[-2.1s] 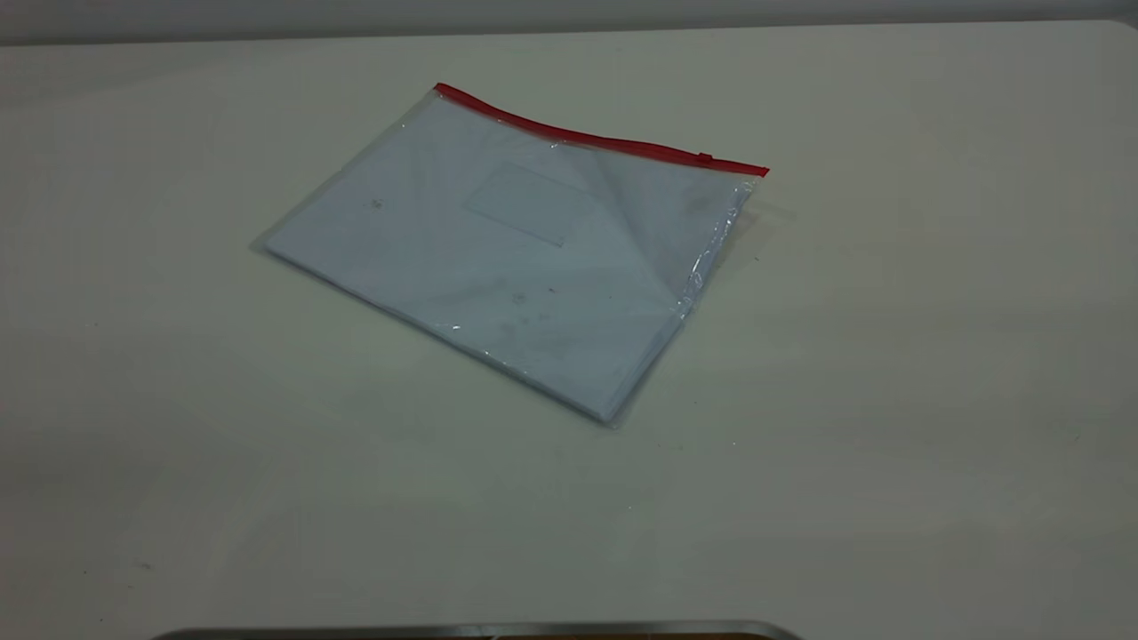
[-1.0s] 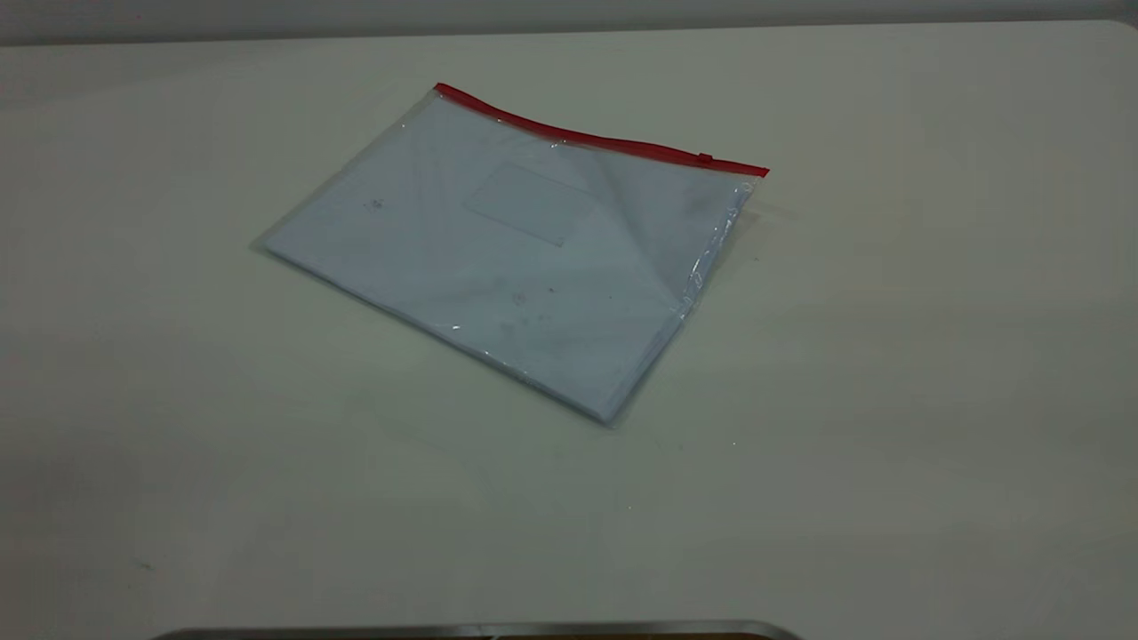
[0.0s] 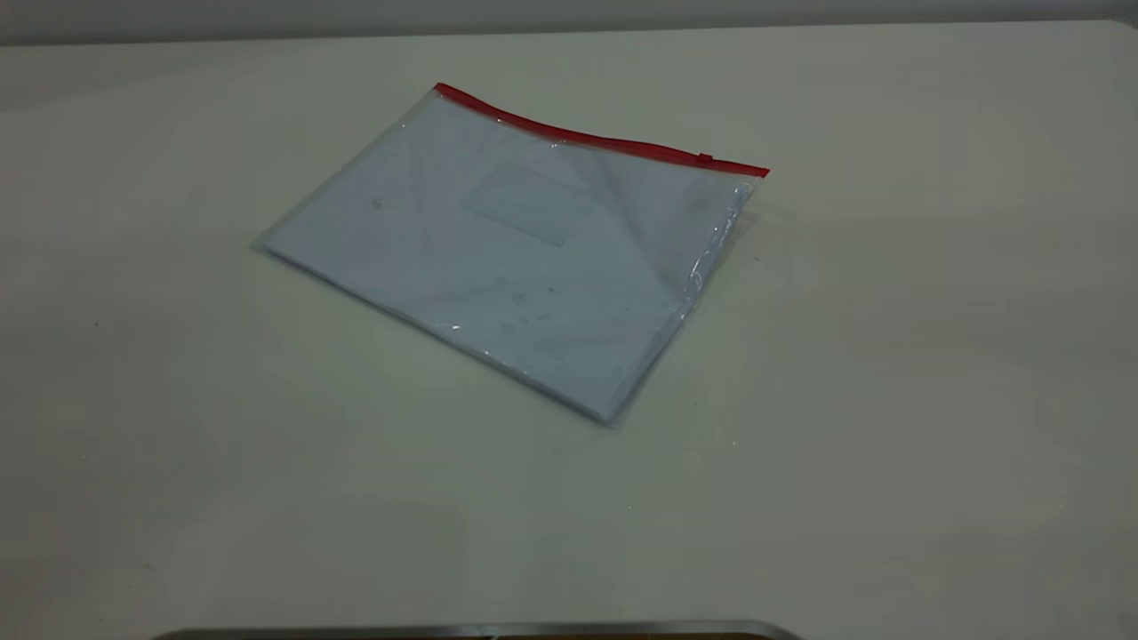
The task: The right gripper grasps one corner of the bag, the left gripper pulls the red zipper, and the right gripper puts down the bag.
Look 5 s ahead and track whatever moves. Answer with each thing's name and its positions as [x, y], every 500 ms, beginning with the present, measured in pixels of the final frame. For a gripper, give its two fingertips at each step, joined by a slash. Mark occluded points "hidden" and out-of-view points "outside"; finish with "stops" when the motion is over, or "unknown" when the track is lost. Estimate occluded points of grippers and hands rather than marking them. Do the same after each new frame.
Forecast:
clear plastic bag with red zipper: [519, 242] [519, 242] [519, 242] [519, 242] [519, 242] [519, 242] [519, 242] [534, 275] [550, 310] [518, 327] [465, 335]
robot's right gripper: outside [1113, 89]/outside [797, 148]/[838, 160] [728, 179]/[763, 193] [714, 175]/[746, 189] [741, 209]/[775, 222] [715, 175]/[747, 197] [689, 204]/[710, 216] [676, 240]/[677, 241] [686, 133]/[688, 133] [654, 166]/[656, 165]

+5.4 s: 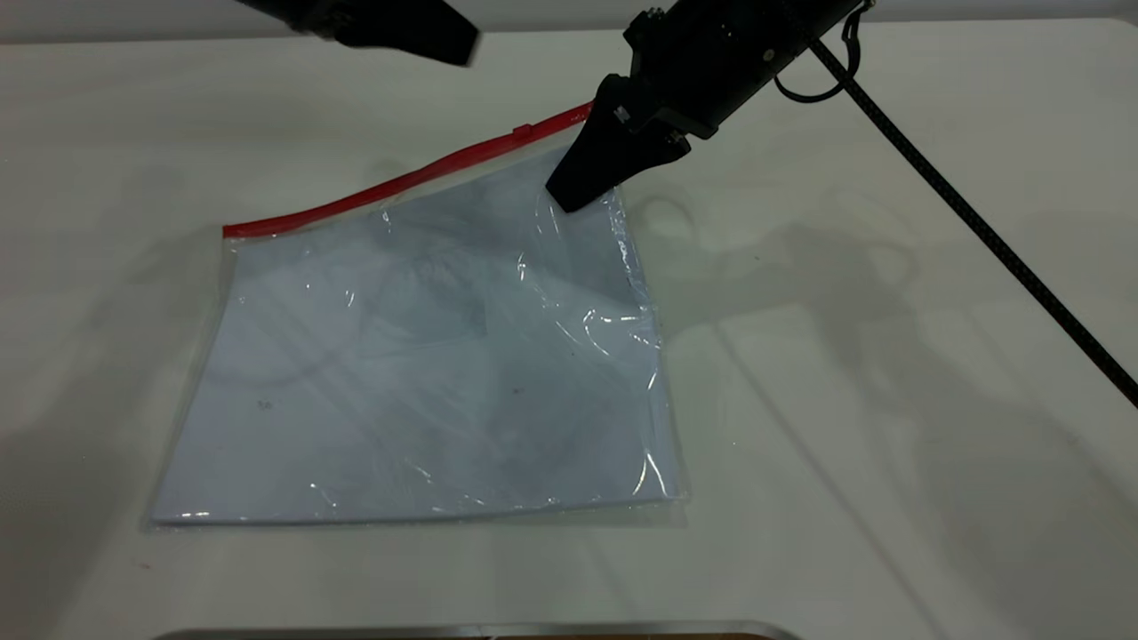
clear plastic bag with red zipper: [427, 341] [427, 341] [434, 337] [462, 320] [490, 303] [529, 270] [569, 234] [592, 212] [624, 201] [612, 244] [611, 252]
robot's left gripper: [449, 42]/[476, 50] [502, 96]/[514, 90] [544, 134]/[559, 137] [548, 134]/[555, 136] [551, 123]/[554, 125] [504, 104]/[507, 105] [395, 114]/[398, 116] [337, 132]/[341, 133] [295, 4]/[305, 7] outside outside
robot's right gripper: [564, 194]/[566, 194] [563, 194]/[565, 193] [562, 194]/[564, 193] [562, 194]/[564, 193] [615, 156]/[616, 155] [694, 94]/[695, 94] [737, 47]/[738, 48] [738, 44]/[739, 44] [744, 39]/[746, 39] [723, 129]/[749, 131] [916, 193]/[969, 189]

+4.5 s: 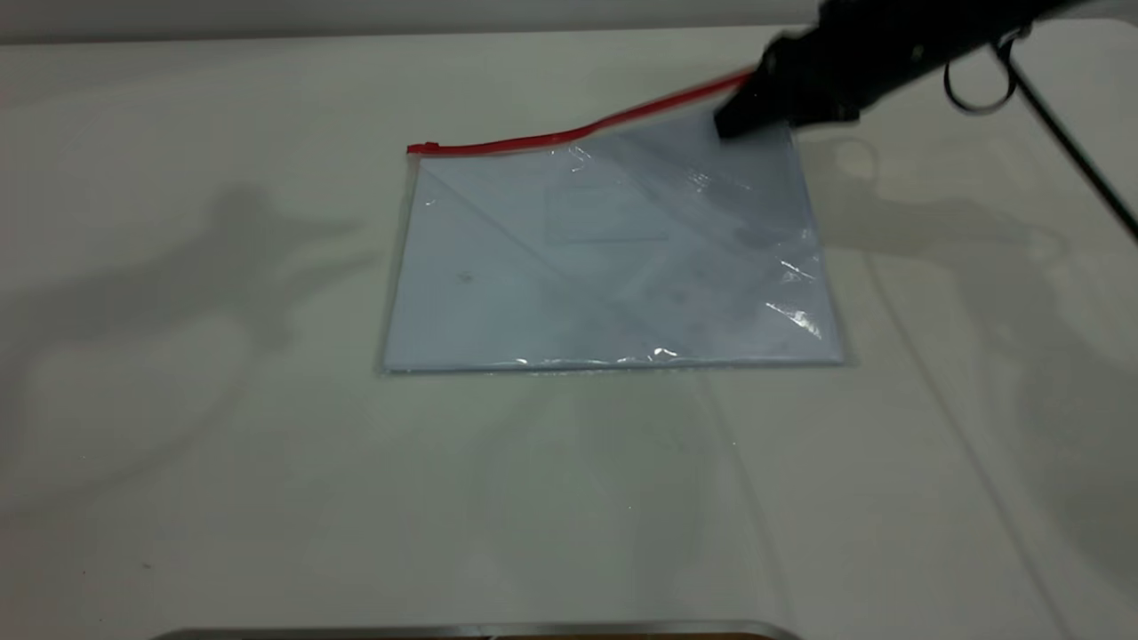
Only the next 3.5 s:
robot's right gripper: [722, 122]/[747, 124] [910, 198]/[962, 193] [967, 57]/[1021, 57] outside outside outside outside outside

